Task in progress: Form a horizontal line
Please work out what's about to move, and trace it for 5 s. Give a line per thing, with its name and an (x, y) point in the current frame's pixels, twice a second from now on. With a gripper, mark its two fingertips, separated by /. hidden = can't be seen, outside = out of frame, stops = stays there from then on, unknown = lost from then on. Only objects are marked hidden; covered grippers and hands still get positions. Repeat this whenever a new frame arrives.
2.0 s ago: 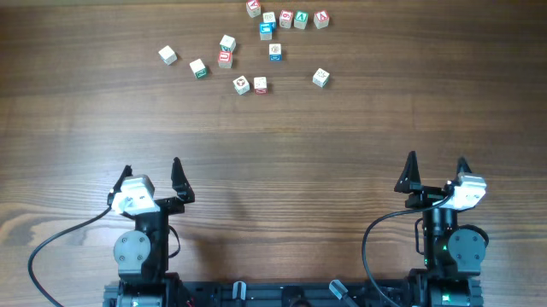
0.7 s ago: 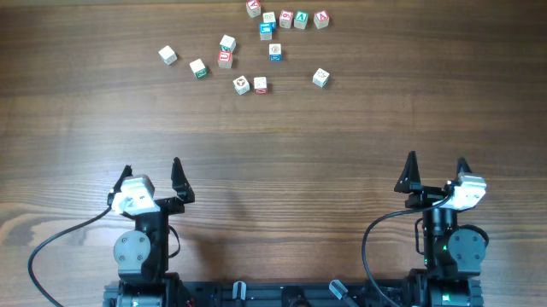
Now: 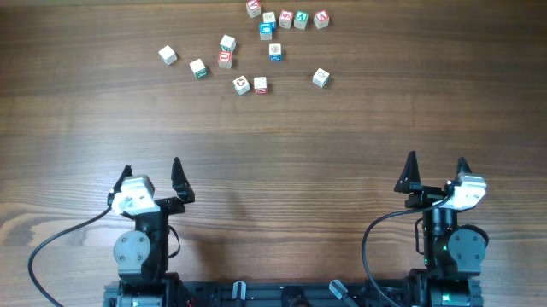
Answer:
white block with green side: (198, 68) (198, 68) (198, 68) (198, 68) (198, 68) (198, 68) (198, 68) (196, 70) (192, 76) stops
left gripper: (128, 165)/(177, 158) (127, 164)/(176, 156) (133, 147)/(189, 155) (122, 56)/(182, 59) (137, 2)/(190, 2) (190, 30)/(232, 30) (198, 46)/(235, 46) (209, 57)/(238, 57) (215, 61)/(234, 61) (197, 40)/(217, 40) (162, 83)/(184, 85)

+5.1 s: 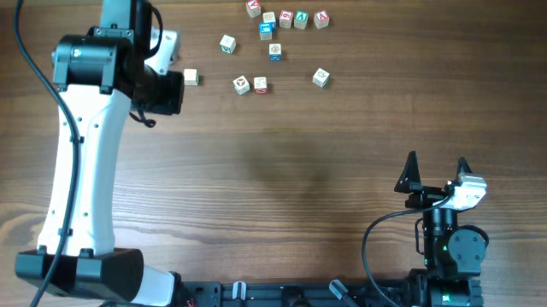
left gripper: (154, 96)/(177, 97) (126, 133)/(145, 133) (117, 151)/(135, 150) (114, 158)/(132, 156) (83, 92)/(115, 86) (142, 62)/(174, 60) (176, 78)/(202, 77) (178, 86)/(195, 85) (132, 109)/(152, 103) (146, 160)/(162, 149) (143, 163)/(159, 152)

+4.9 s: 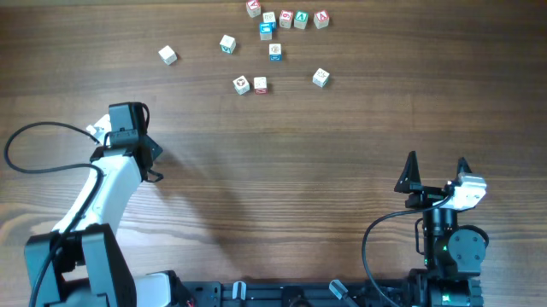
white block with red side: (261, 85) (261, 85) (261, 85) (261, 85) (261, 85) (261, 85) (261, 85) hidden hidden hidden (259, 101)
left gripper: (144, 163)/(158, 152) (143, 165)/(160, 151) (143, 167)/(162, 151) (138, 137)/(160, 144) (134, 115)/(158, 139) (130, 119)/(155, 142) (107, 121)/(136, 142) (102, 122)/(131, 142) (99, 123)/(129, 142) (98, 123)/(128, 142) (74, 121)/(105, 137)
right gripper: (412, 152)/(462, 158) (412, 152)/(462, 158) (412, 152)/(462, 158) (395, 149)/(437, 147) (369, 131)/(404, 124) (318, 70)/(351, 68) (266, 78)/(291, 77) (253, 85)/(274, 85) (251, 85)/(271, 85) (255, 89)/(272, 89) (253, 97)/(269, 97)

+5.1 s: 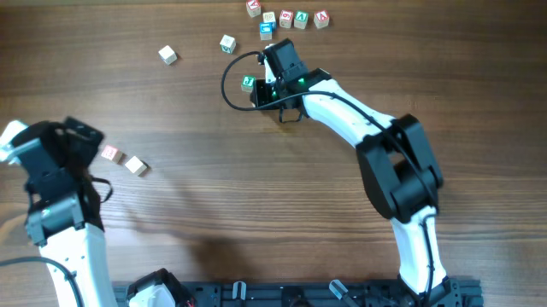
white block with red side: (259, 101) (223, 118) (187, 137) (172, 150) (164, 160) (157, 170) stops
left gripper: (70, 120)/(101, 136) (56, 110)/(80, 131) (48, 97)/(64, 125) (45, 98)/(59, 128) (44, 105)/(58, 133) (45, 110)/(59, 138) (60, 113)/(68, 140) (70, 103)/(75, 134) (22, 82)/(32, 120) (51, 73)/(53, 113) (61, 71)/(60, 111)
right gripper: (253, 98)/(268, 98) (217, 115)/(232, 117) (182, 133)/(197, 137) (173, 138)/(189, 143) (174, 138)/(191, 143) (178, 139)/(196, 143) (205, 143)/(216, 145) (202, 150)/(209, 151) (165, 158)/(171, 160) (157, 176)/(163, 178) (151, 188)/(157, 189)

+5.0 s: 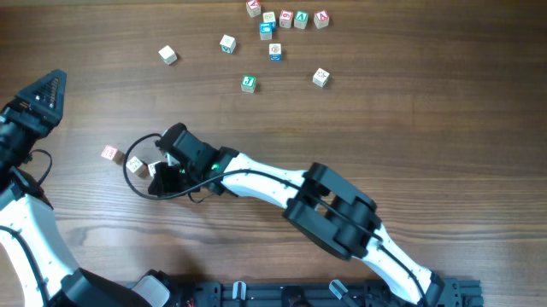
left gripper: (61, 71)/(60, 111) (61, 72)/(60, 111) (62, 72)/(60, 111) (61, 72)/(60, 111) (60, 72)/(58, 111) (54, 71)/(54, 110) (38, 66)/(40, 107) stops
right gripper: (151, 188)/(157, 189) (158, 184)/(164, 186) (153, 172)/(159, 174) (148, 172)/(154, 174) (133, 179)/(139, 182) (126, 177)/(132, 179) (126, 177)/(132, 179) (124, 174)/(130, 177) (123, 174)/(129, 177) (131, 176)/(137, 179) (129, 170)/(135, 172)

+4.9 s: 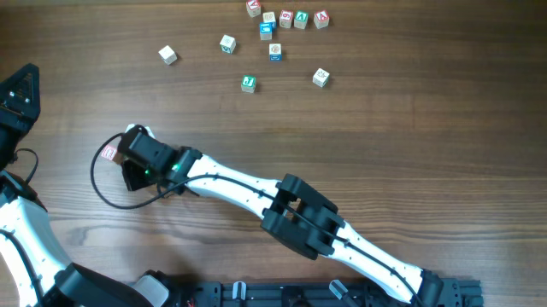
red letter block: (112, 154) (112, 154) (112, 154) (112, 154) (112, 154) (114, 155) (123, 153) stops
left gripper: (33, 65)/(37, 107) (44, 87)/(48, 115) (70, 99)/(74, 116) (91, 121)/(95, 130) (101, 141)/(104, 148) (101, 150)/(104, 157) (106, 136)/(112, 143) (101, 146)/(104, 153) (90, 138)/(94, 146) (113, 112)/(116, 123) (122, 118)/(126, 127)
right gripper: (125, 176)/(131, 178) (159, 132)/(166, 133) (189, 115)/(195, 116) (194, 141)/(200, 141) (189, 147)/(195, 148) (183, 147)/(189, 148) stops

